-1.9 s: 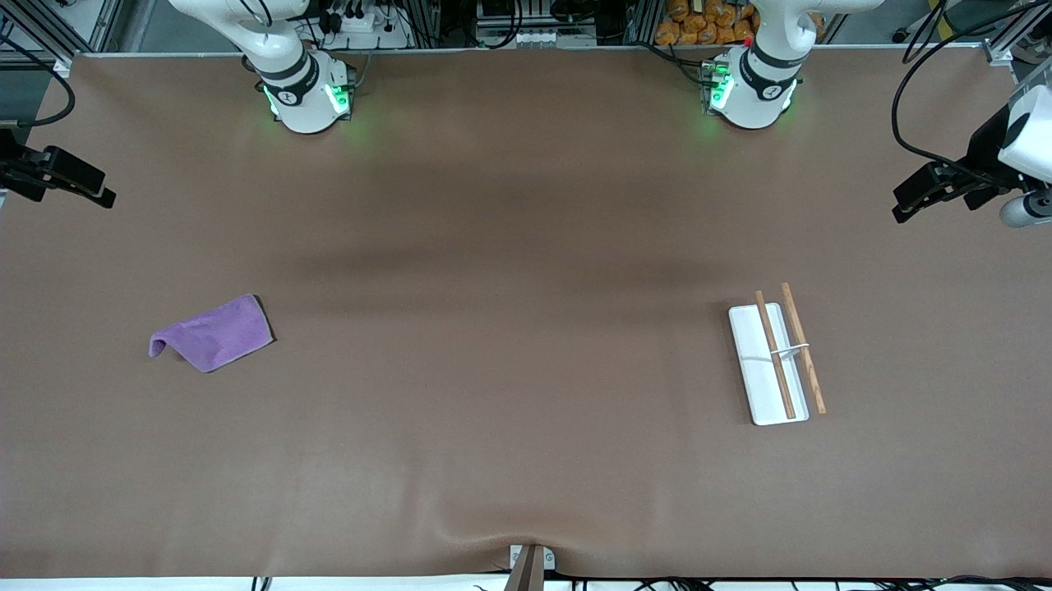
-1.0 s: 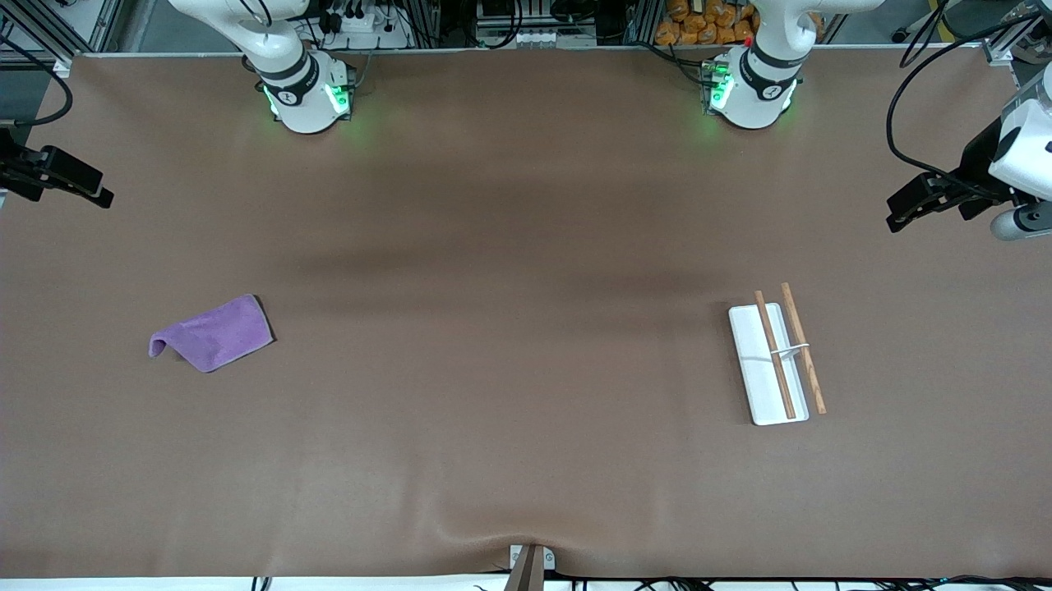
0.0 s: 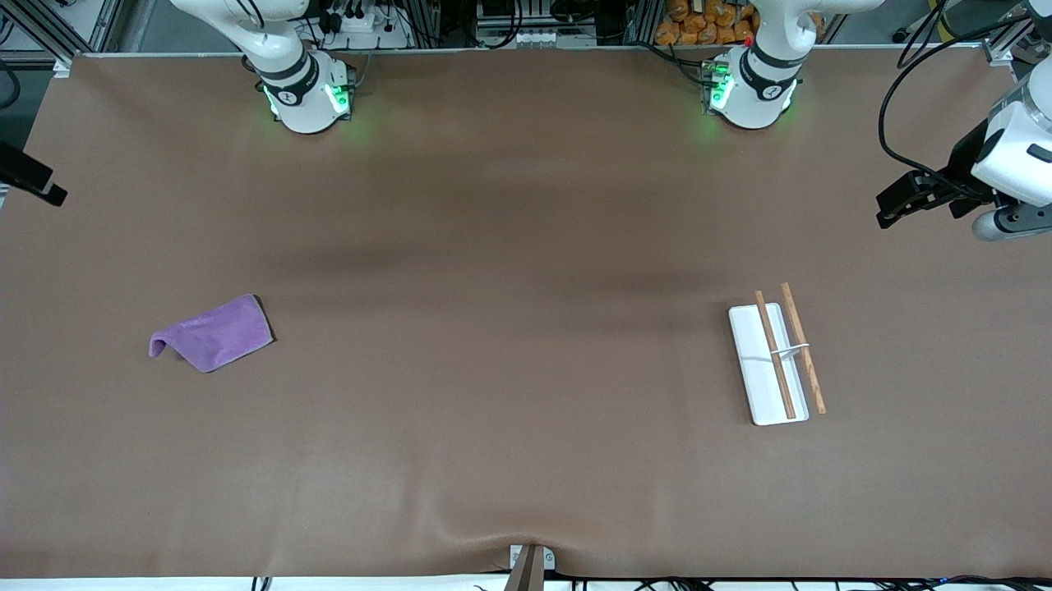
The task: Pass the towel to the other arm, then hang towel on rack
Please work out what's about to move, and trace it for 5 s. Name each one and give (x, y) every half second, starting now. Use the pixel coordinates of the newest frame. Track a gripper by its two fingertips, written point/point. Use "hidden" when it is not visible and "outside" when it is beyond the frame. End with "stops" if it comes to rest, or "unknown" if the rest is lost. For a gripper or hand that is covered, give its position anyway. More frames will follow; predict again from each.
purple towel: (217, 333) (217, 333) (217, 333) (217, 333) (217, 333) (217, 333) (209, 338) (192, 349) (189, 357) (249, 355) (309, 348)
robot's left gripper: (883, 223)/(949, 213) (883, 223)/(949, 213) (878, 226)/(943, 216) (870, 237)/(935, 228) (868, 235)/(934, 227) (872, 231)/(939, 223) (872, 228)/(939, 220) (869, 232)/(935, 224) (869, 235)/(935, 226) (870, 235)/(935, 226) (861, 247)/(926, 239)
robot's right gripper: outside/(61, 201) (61, 259)/(116, 271) (84, 292)/(134, 305) (109, 316)/(155, 327) (120, 326)/(157, 341) (143, 330)/(174, 347) (167, 334)/(180, 341) (170, 340)/(172, 341) (162, 348)/(165, 349) (218, 350)/(221, 350) (292, 336)/(295, 335)

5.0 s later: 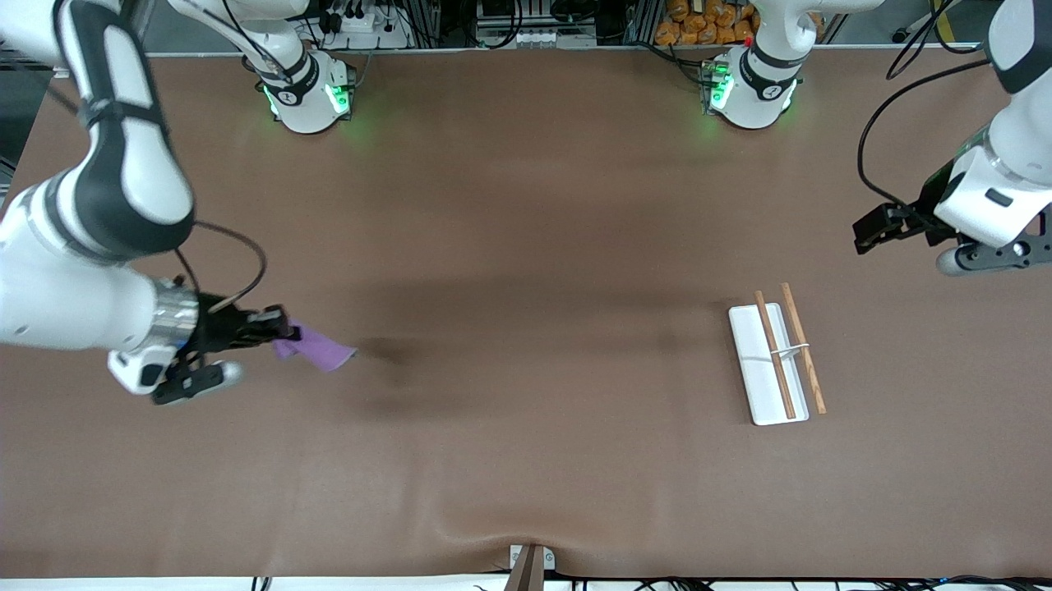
purple towel: (314, 346) (385, 321) (459, 296) (535, 275) (570, 259) (586, 257) (585, 258) (585, 258) (584, 258) (587, 258) (597, 261)
robot's left gripper: (860, 250)/(924, 242) (858, 273)/(922, 265) (810, 311)/(866, 299) (719, 322)/(761, 295) (643, 320)/(675, 283) (616, 298)/(648, 261) (606, 293)/(634, 254) (593, 289)/(614, 256) (587, 287)/(603, 256) (593, 278)/(594, 278) (608, 289)/(608, 288)
robot's right gripper: (298, 334)/(301, 332) (387, 297)/(390, 296) (450, 279)/(453, 278) (529, 252)/(532, 252) (572, 234)/(576, 235) stops

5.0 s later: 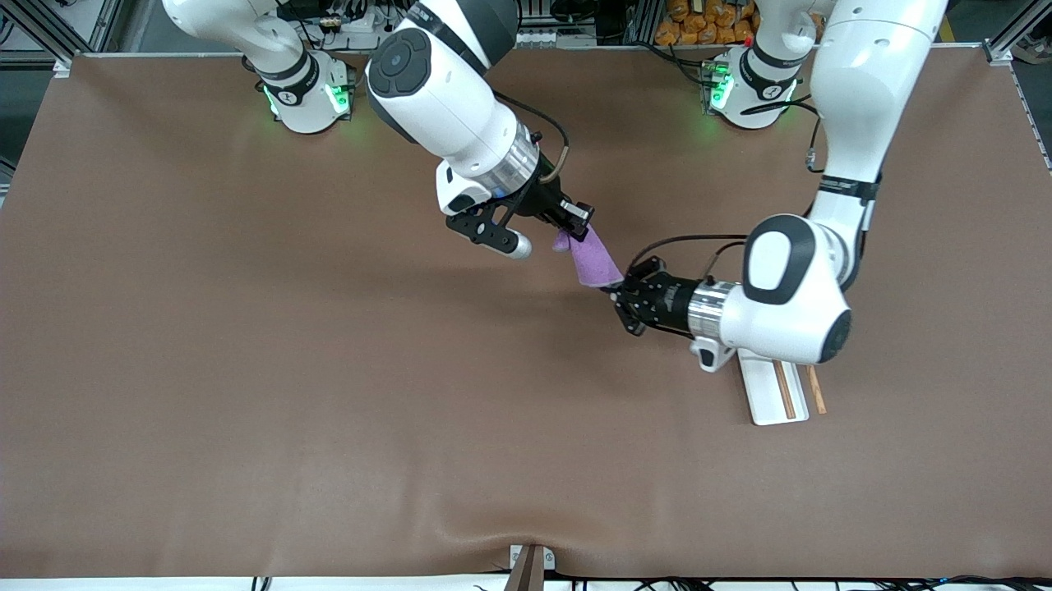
purple towel: (592, 259) (668, 276) (744, 293) (820, 310) (782, 301) (770, 304) (774, 315) (771, 334) stops
robot's left gripper: (604, 287)/(604, 286) (691, 305)/(691, 304) (801, 297)/(802, 296) (856, 300)/(857, 299) (817, 294)/(819, 294) (805, 304)/(806, 304) (793, 327)/(794, 326) (800, 332)/(801, 331) (806, 340)/(807, 339) (843, 345)/(843, 344) (844, 358)/(865, 340)
robot's right gripper: (579, 234)/(583, 236) (564, 233)/(588, 243) (529, 232)/(576, 250) (446, 253)/(499, 264) (296, 278)/(350, 278) (126, 251)/(186, 246) (33, 218)/(101, 213) (29, 207)/(96, 207) (18, 207)/(86, 209) stops

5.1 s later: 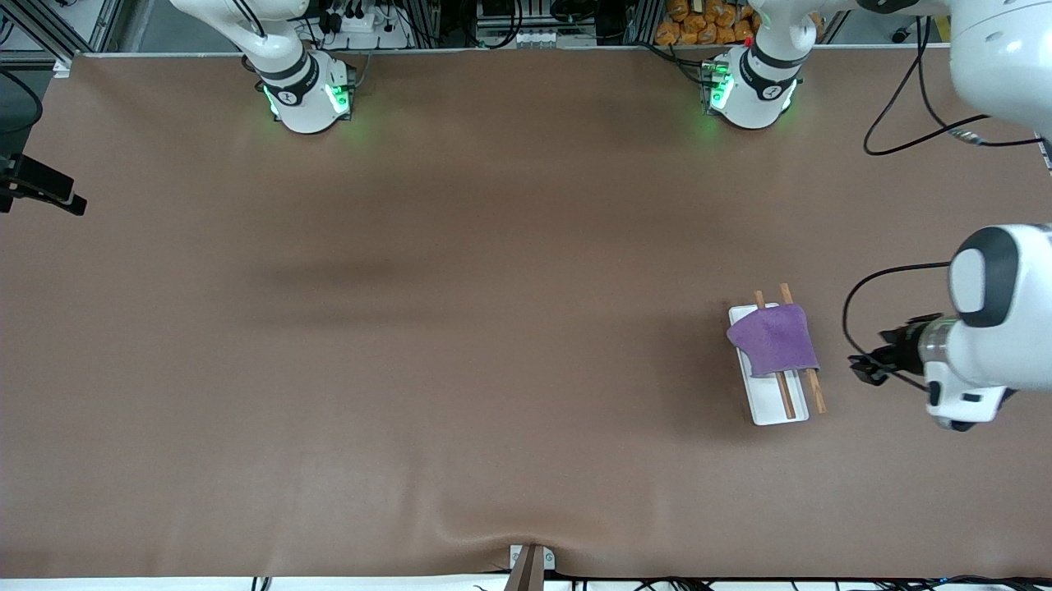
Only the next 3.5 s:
robot's left gripper: (856, 361)/(883, 338) (901, 355)/(950, 327) (933, 317)/(994, 296) (939, 293)/(1008, 282) (928, 270)/(999, 265) (928, 224)/(998, 217) (892, 183)/(959, 174) (895, 182)/(962, 171)

